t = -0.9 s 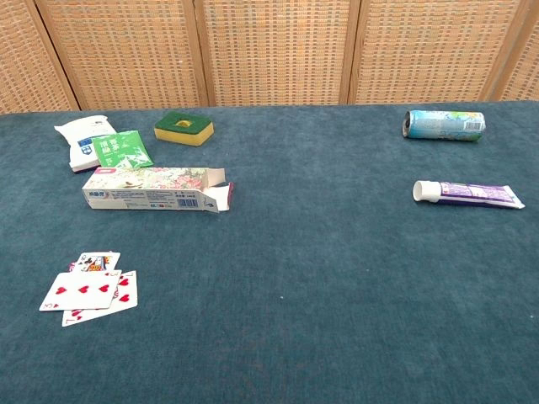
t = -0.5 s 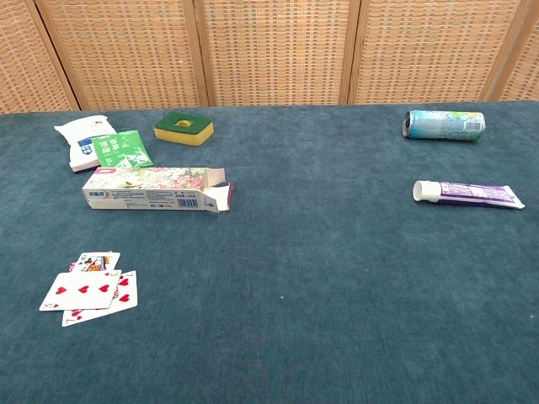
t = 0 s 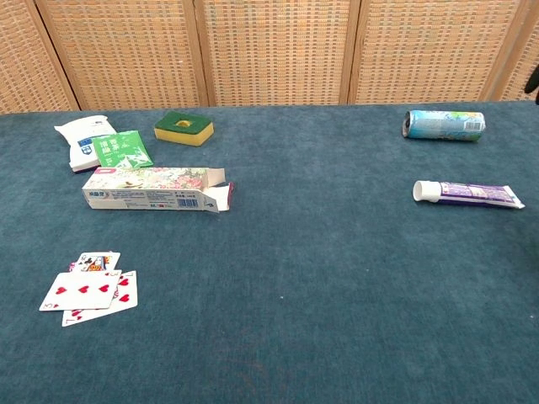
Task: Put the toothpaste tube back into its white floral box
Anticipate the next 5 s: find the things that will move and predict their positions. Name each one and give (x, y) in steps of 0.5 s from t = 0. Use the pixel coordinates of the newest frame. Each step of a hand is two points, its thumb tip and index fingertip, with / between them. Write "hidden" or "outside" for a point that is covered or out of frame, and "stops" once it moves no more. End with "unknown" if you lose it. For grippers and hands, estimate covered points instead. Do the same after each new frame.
purple toothpaste tube: (468, 194) (468, 194) (468, 194) (469, 195) (471, 195) (475, 185) (503, 162) (532, 157) (537, 160) (537, 154) (537, 139)
white floral box: (155, 189) (155, 189) (155, 189) (155, 189) (155, 189) (155, 189) (155, 189) (155, 189) (155, 189) (154, 190) (173, 162)
left robot hand: outside outside outside outside outside outside (12, 138)/(51, 35) (69, 169)/(114, 83) (133, 197)/(174, 130) (151, 203)/(179, 159) (175, 179)/(200, 142)
right robot hand: (537, 139)/(526, 92) (508, 178)/(490, 136) (477, 206)/(461, 167) (472, 208)/(458, 176) (477, 206)/(464, 183) (479, 195)/(468, 174) (510, 172)/(498, 149) (536, 168)/(529, 143) (537, 173)/(537, 147) outside outside

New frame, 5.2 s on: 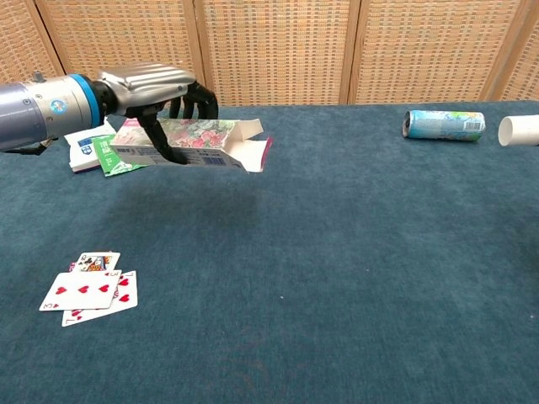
purple toothpaste tube: (537, 130) (537, 101) (509, 122) (500, 125) (489, 125) (496, 129) (500, 125) (496, 108) hidden hidden hidden
white floral box: (185, 144) (251, 127) (312, 130) (339, 131) (356, 130) (372, 137) (389, 139) (420, 136) (442, 132) (435, 114) (365, 110)
left robot hand: (185, 162)/(213, 123) (248, 143)/(286, 105) (307, 148)/(345, 108) (335, 149)/(371, 107) (355, 150)/(389, 105) (371, 157)/(402, 111) (390, 160)/(417, 111) (425, 153)/(439, 102) (452, 142)/(445, 95) (443, 121)/(428, 77) (367, 121)/(364, 73)
right robot hand: outside outside (532, 132)/(516, 106) (520, 136)/(506, 110) (505, 136)/(493, 110) (514, 139)/(501, 115) (517, 136)/(502, 112) (520, 114)/(503, 93) outside outside outside

